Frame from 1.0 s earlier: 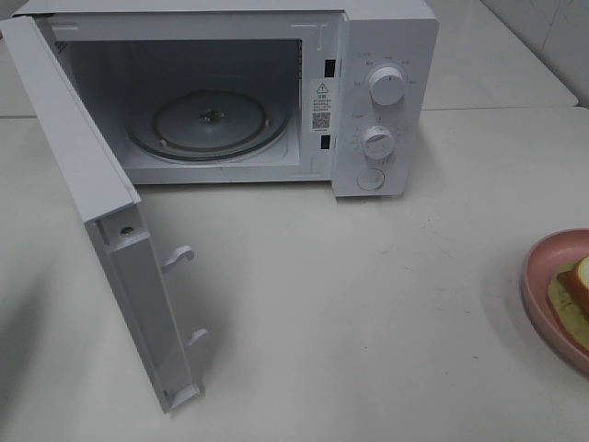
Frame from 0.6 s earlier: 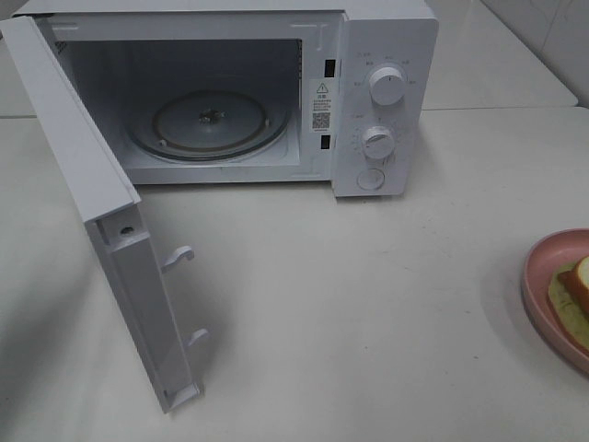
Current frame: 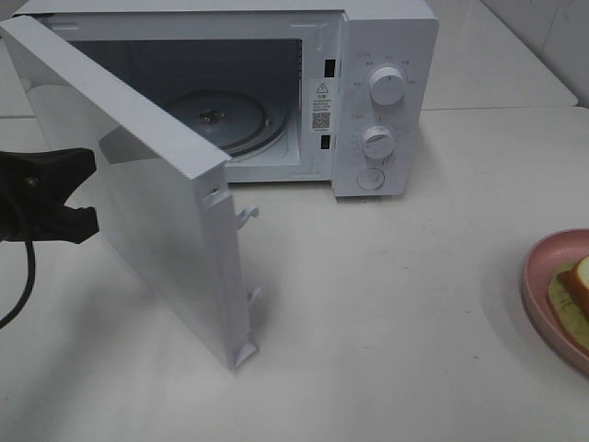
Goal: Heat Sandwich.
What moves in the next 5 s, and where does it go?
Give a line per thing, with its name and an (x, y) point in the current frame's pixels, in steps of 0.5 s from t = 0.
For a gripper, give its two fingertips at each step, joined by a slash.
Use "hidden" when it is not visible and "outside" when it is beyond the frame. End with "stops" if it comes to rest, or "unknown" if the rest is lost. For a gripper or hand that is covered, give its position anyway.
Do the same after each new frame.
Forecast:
white microwave door: (134, 182) (173, 150) (182, 125) (186, 113) stops
black robot gripper: (94, 161)/(97, 222) (166, 141)/(192, 191) (212, 111)/(252, 150) (249, 103)/(293, 136) (254, 103)/(298, 133) (276, 162)/(296, 199) (157, 170)/(177, 219) (0, 161)/(28, 224) outside outside outside

